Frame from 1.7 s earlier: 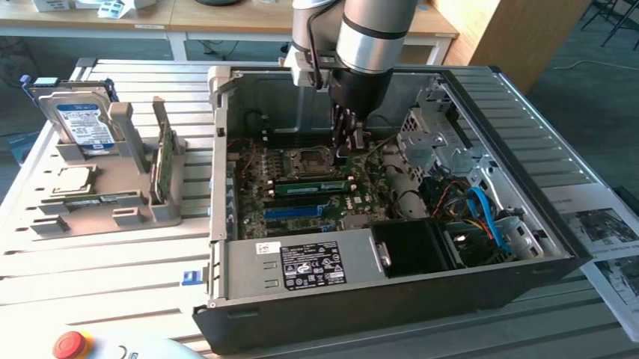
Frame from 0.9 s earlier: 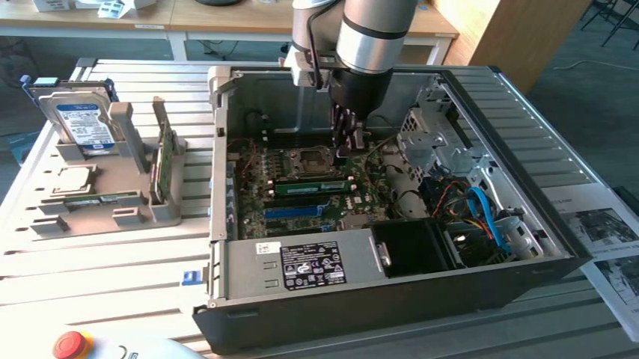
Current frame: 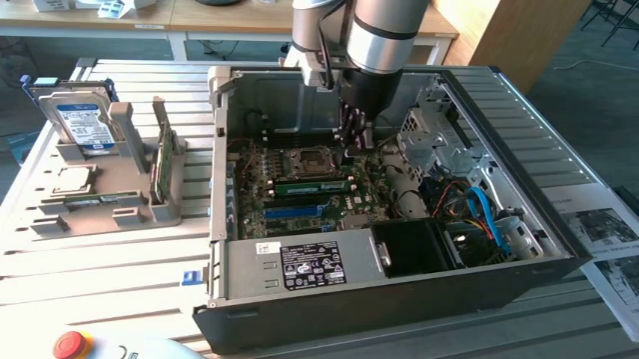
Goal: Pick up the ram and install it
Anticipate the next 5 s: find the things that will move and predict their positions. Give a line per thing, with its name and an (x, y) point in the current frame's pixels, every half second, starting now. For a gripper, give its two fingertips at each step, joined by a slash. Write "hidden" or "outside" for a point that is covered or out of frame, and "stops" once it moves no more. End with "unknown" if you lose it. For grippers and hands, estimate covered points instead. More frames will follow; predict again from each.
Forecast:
gripper: (344, 163)/(344, 163) (351, 163)/(351, 163) (354, 164)/(354, 164) (353, 169)/(353, 169) (352, 171)/(352, 171) (351, 173)/(351, 174) (350, 176)/(351, 176) stops

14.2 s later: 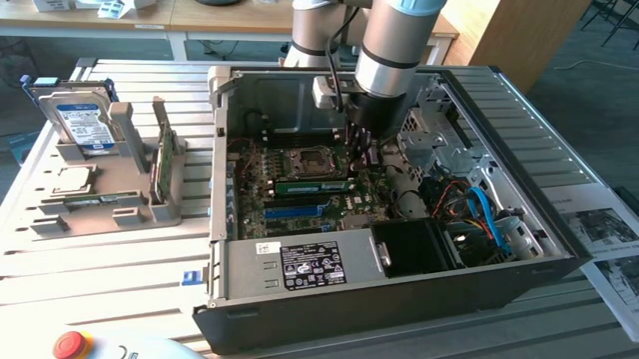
gripper: (350, 176)/(350, 176) (350, 176)/(350, 176) (347, 176)/(347, 176) (344, 177)/(344, 177) (341, 177)/(341, 177) (338, 177)/(338, 177) (335, 177)/(335, 177) (331, 177)/(331, 177) (326, 177)/(326, 177) (323, 177)/(323, 177) (320, 177)/(320, 177)

